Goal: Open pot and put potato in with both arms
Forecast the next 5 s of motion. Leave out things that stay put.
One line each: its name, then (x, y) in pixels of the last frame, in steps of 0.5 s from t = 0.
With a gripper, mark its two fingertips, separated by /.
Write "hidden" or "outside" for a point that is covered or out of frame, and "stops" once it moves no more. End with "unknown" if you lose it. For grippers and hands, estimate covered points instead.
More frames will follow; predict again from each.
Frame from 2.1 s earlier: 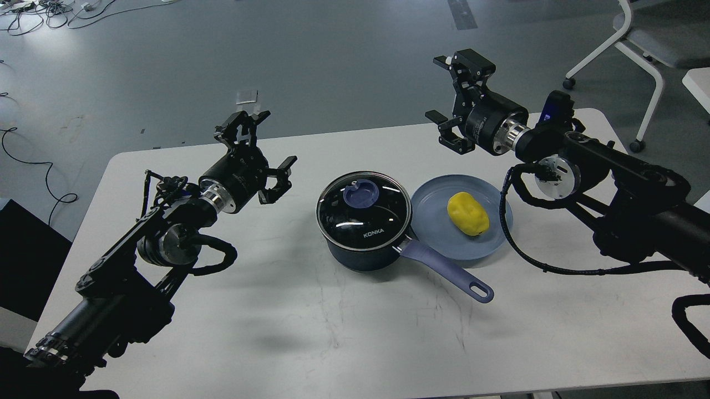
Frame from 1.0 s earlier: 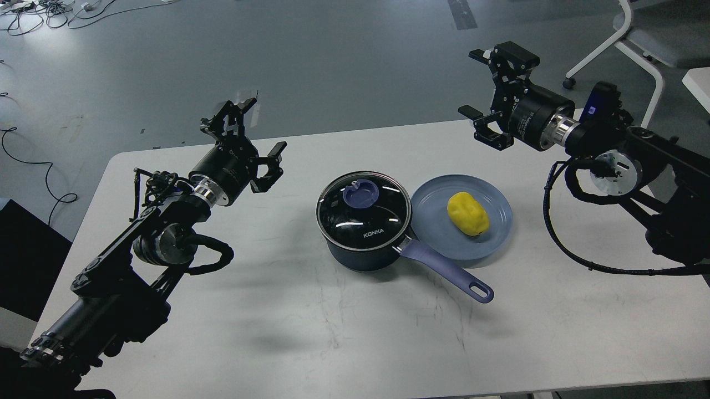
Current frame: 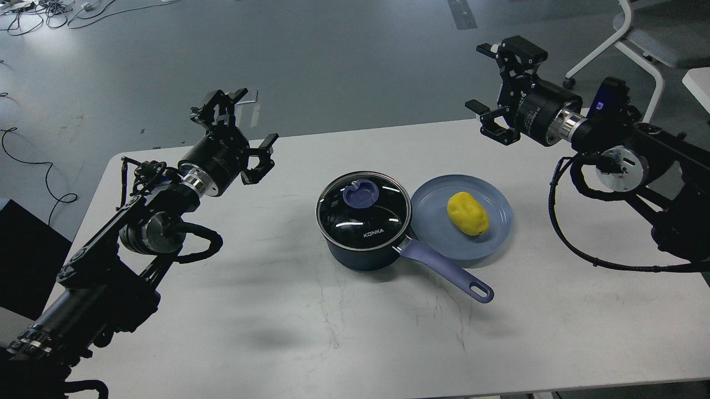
robot's left gripper: (245, 88)/(274, 129) (251, 70)/(254, 111) (319, 73)/(278, 66) (406, 153)/(372, 113) (405, 184)/(374, 145) (419, 196)/(388, 160) (412, 203)/(381, 168) (399, 212)/(368, 179) (397, 212)/(366, 180) (387, 202)/(365, 180) (387, 205)/(359, 176)
robot's right gripper: (477, 47)/(465, 99) (481, 47)/(468, 99) (512, 54)/(494, 104) (524, 65)/(506, 114) (528, 69)/(510, 118) (539, 68)/(522, 117) (541, 70)/(524, 119) (540, 70)/(523, 119) (541, 72)/(524, 121) stops

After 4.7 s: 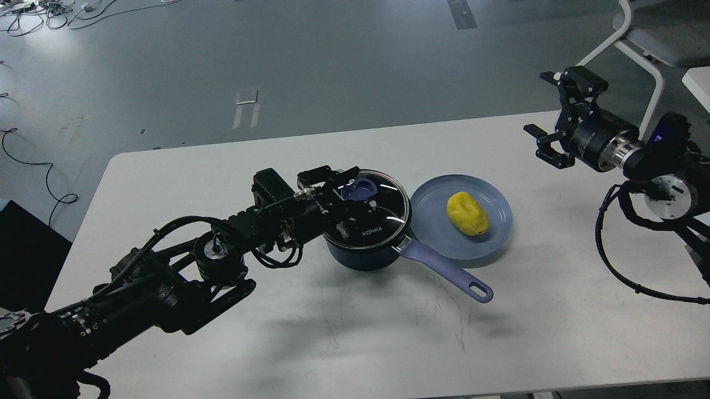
glass lid with blue knob: (363, 208) (361, 208) (364, 211) (367, 212) (341, 182) (273, 195) (235, 234) (240, 249) stops
robot's left gripper: (387, 199)/(365, 177) (390, 208)/(361, 179) (389, 208)/(371, 188) (383, 201)/(374, 191) (372, 178)/(363, 169) (272, 163)/(266, 159) (237, 221)/(232, 218) (258, 240)/(230, 226) (260, 243)/(226, 227) (218, 56)/(205, 80) (188, 33)/(201, 80)
robot's right gripper: (541, 74)/(524, 123) (544, 80)/(528, 128) (545, 81)/(529, 129) (548, 82)/(532, 130) (546, 82)/(530, 130) (546, 80)/(530, 128) (539, 86)/(525, 133) (540, 87)/(526, 134) (537, 88)/(524, 135) (485, 116)/(497, 146) (462, 190)/(487, 181)

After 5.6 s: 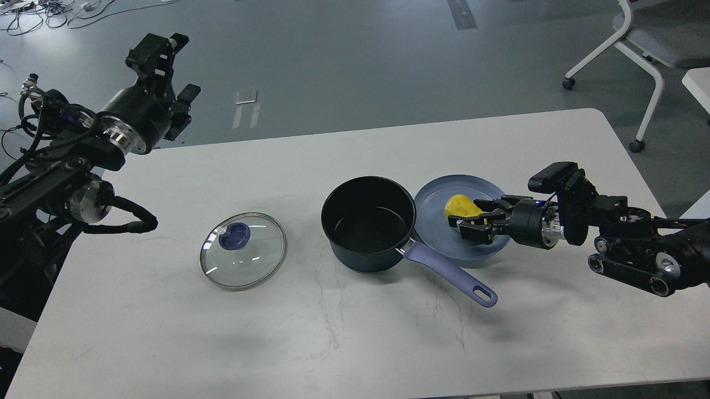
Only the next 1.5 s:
yellow potato: (466, 215) (433, 217) (393, 216) (366, 211)
robot's right gripper: (450, 220)/(466, 211) (450, 204)/(453, 201) (364, 183)/(369, 178) (350, 205)/(376, 180)

